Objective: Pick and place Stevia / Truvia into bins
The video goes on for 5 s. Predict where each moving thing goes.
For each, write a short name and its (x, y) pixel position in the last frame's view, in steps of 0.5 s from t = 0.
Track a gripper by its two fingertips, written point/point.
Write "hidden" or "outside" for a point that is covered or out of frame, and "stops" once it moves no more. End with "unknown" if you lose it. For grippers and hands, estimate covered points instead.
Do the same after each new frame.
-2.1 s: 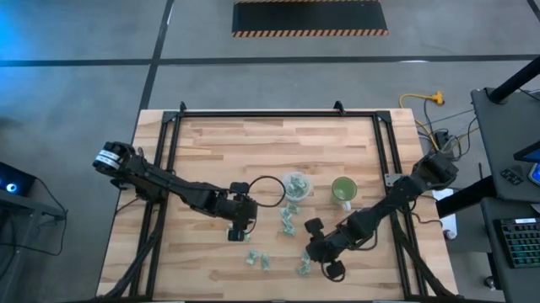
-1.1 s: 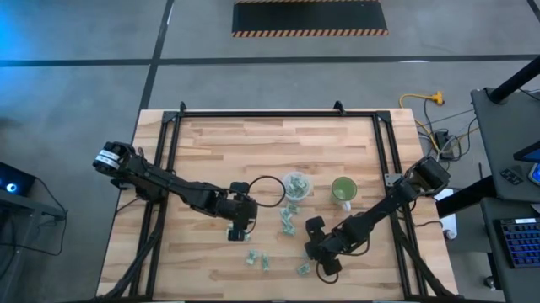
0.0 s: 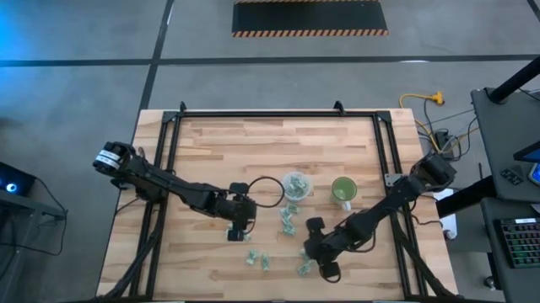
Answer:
green sweetener packet: (305, 255) hidden hidden hidden hidden hidden hidden hidden hidden hidden (295, 185)
robot's left gripper: (254, 210)/(253, 221) (254, 210)/(253, 221) (254, 210)/(254, 221) (255, 210)/(254, 221) (255, 210)/(254, 221) (255, 210)/(254, 221) (255, 210)/(254, 221) (255, 210)/(254, 221) (255, 211)/(254, 221) (253, 215)/(252, 225) (247, 223)/(244, 233)
robot's right gripper: (309, 257)/(306, 249) (309, 262)/(305, 249) (311, 255)/(309, 244) (312, 251)/(310, 245) (309, 250)/(309, 249) (295, 217)/(295, 216) (290, 183)/(290, 182) (289, 186)/(289, 184) (292, 187)/(292, 179) (296, 190)/(296, 182) (307, 222)/(305, 216)

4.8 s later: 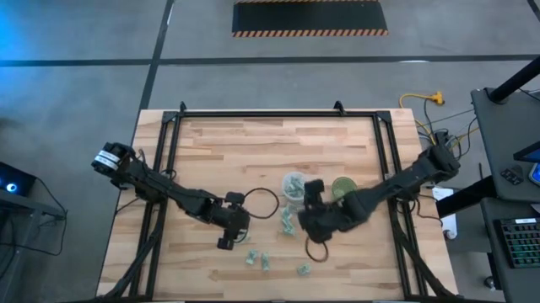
green sweetener packet: (245, 237) hidden hidden hidden (288, 194) (291, 191) (295, 188) stops
robot's left gripper: (247, 221)/(245, 232) (251, 228)/(247, 237) (248, 229)/(245, 237) (253, 232)/(253, 232) (282, 200)/(282, 200) (293, 185)/(293, 185) (294, 183)/(294, 183) (294, 178)/(292, 187) (269, 195)/(268, 206) (256, 205)/(255, 216) (256, 205)/(255, 216)
robot's right gripper: (303, 211)/(302, 204) (310, 230)/(308, 223) (314, 237)/(313, 232) (319, 240)/(318, 236) (324, 233)/(324, 230) (323, 228)/(322, 225) (322, 227)/(322, 224) (321, 226)/(320, 223) (300, 240)/(299, 237) (293, 236)/(292, 230) (290, 236)/(289, 227)

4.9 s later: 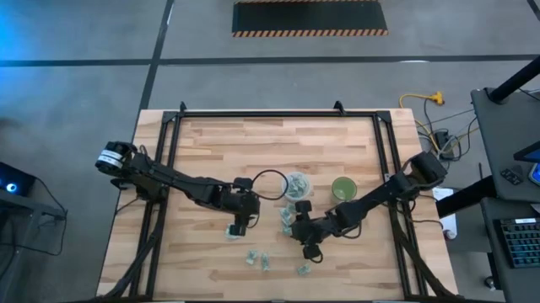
green sweetener packet: (289, 231) (289, 231) (289, 228) (289, 221) (294, 197) (294, 189) stops
robot's left gripper: (256, 205)/(255, 216) (256, 205)/(255, 216) (256, 205)/(255, 216) (256, 204)/(255, 215) (256, 204)/(255, 215) (256, 204)/(255, 215) (256, 204)/(254, 215) (250, 214)/(248, 224) (239, 224)/(238, 235) (241, 222)/(241, 232) (250, 212)/(248, 223)
robot's right gripper: (290, 236)/(289, 228) (291, 235)/(290, 227) (291, 233)/(291, 229) (294, 227)/(294, 227) (297, 188)/(297, 188) (301, 184)/(301, 184) (302, 186)/(304, 181) (307, 192)/(309, 184) (314, 208)/(314, 203) stops

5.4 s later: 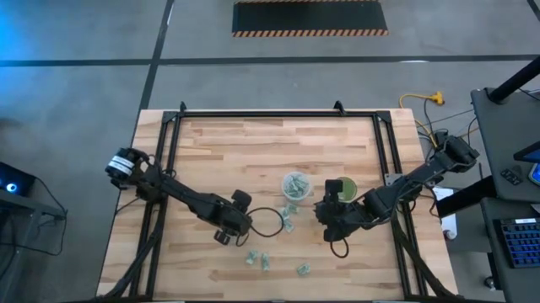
robot's left gripper: (246, 215)/(242, 224) (245, 215)/(242, 222) (250, 214)/(249, 218) (260, 211)/(260, 211) (274, 192)/(274, 192) (292, 187)/(292, 187) (291, 186)/(291, 186) (292, 182)/(290, 188) (280, 178)/(280, 188) (259, 192)/(259, 203) (253, 191)/(253, 201)
robot's right gripper: (314, 209)/(314, 205) (313, 209)/(314, 205) (314, 209)/(314, 205) (314, 209)/(314, 206) (314, 209)/(314, 206) (314, 209)/(314, 206) (315, 208)/(315, 205) (316, 208)/(316, 205) (310, 214)/(310, 211) (300, 221)/(301, 219) (297, 217)/(298, 213)

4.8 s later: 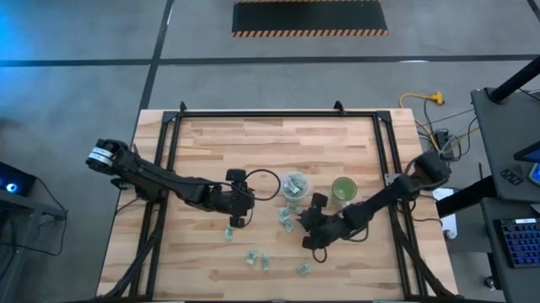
green sweetener packet: (293, 208) (293, 208) (293, 208) (292, 207) (290, 206) (289, 204) (290, 196) (290, 188) (290, 182) hidden hidden
robot's right gripper: (297, 218)/(297, 216) (297, 215)/(300, 208) (296, 214)/(299, 207) (297, 212)/(298, 209) (297, 213)/(297, 213) (297, 199)/(297, 199) (298, 186)/(298, 186) (297, 188)/(297, 188) (299, 189)/(300, 183) (293, 188)/(293, 185) (292, 185)/(292, 184)

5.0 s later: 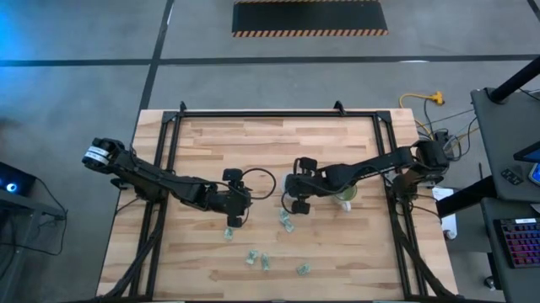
green sweetener packet: (229, 231) hidden hidden hidden hidden hidden hidden (294, 180) stops
robot's left gripper: (252, 190)/(252, 201) (251, 192)/(251, 203) (233, 217)/(233, 228) (229, 222)/(231, 232) (229, 227)/(230, 232) (236, 227)/(236, 227) (282, 188)/(282, 189) (292, 179)/(292, 180) (292, 175)/(293, 183) (265, 187)/(266, 199) (254, 203)/(254, 215)
robot's right gripper: (292, 185)/(292, 184) (295, 188)/(297, 181) (306, 211)/(305, 203) (312, 219)/(311, 212) (314, 219)/(313, 213) (314, 218)/(313, 213) (314, 218)/(313, 213) (314, 218)/(313, 213) (313, 218)/(313, 214) (301, 226)/(300, 222) (292, 222)/(292, 219)

